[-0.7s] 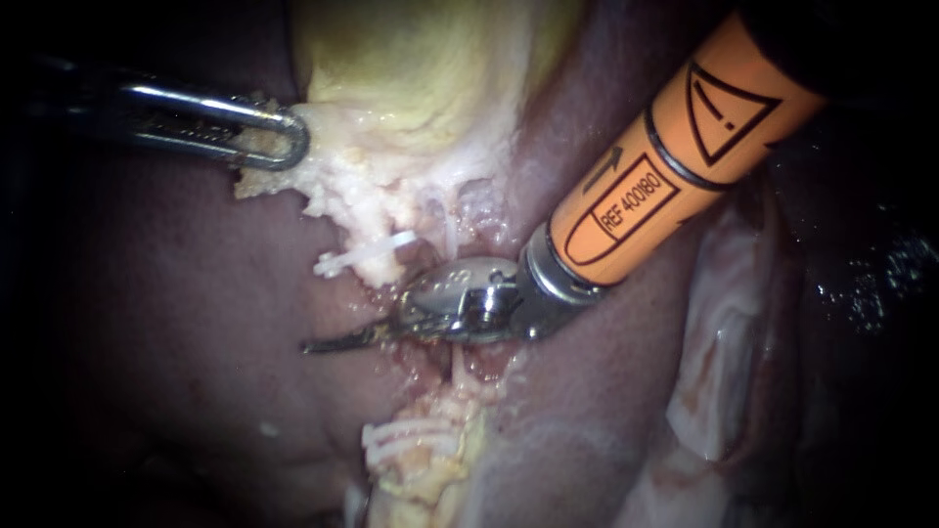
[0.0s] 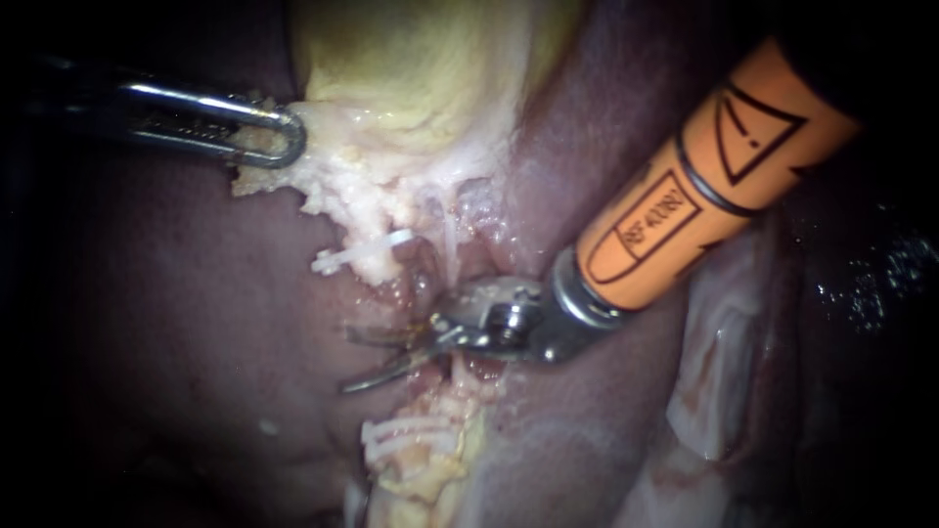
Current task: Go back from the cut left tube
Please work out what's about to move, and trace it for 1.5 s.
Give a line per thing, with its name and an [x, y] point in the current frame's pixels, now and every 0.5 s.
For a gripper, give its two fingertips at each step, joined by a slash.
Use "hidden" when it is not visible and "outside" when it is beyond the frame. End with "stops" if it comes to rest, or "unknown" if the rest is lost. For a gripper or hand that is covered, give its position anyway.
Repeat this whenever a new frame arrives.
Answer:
yellow gallbladder with clipped stump: [411, 104] [411, 104] [414, 103] [431, 110]
left gripper: [304, 138]/[296, 148] [302, 135]/[295, 145] [308, 135]/[301, 145] [358, 170]/[349, 182]
right gripper: [342, 331]/[340, 390] [505, 318]/[512, 393] [590, 254]/[591, 336] [596, 255]/[599, 339]

